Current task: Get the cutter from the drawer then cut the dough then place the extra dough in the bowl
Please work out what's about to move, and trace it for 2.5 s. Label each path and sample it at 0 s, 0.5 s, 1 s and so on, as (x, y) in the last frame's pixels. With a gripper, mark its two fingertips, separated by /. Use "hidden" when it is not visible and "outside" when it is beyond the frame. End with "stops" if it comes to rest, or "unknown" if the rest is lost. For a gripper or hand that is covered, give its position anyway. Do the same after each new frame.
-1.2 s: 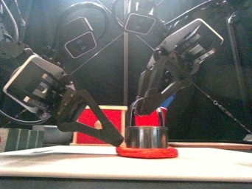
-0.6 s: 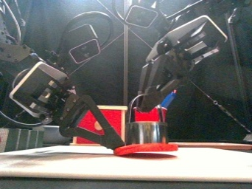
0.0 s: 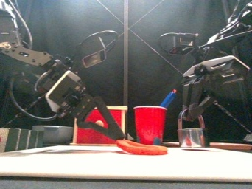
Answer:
red dough: (142, 148) (140, 149) (140, 149) (112, 140) (85, 131) (57, 122)
left gripper: (120, 141)/(124, 138) (127, 136)/(130, 133) (130, 149)/(135, 146) (103, 138)/(109, 134) (75, 126)/(83, 122) (48, 115)/(58, 110)
right gripper: (185, 118)/(189, 120) (179, 115)/(185, 116) (172, 110)/(179, 110) (171, 111)/(178, 110) stops

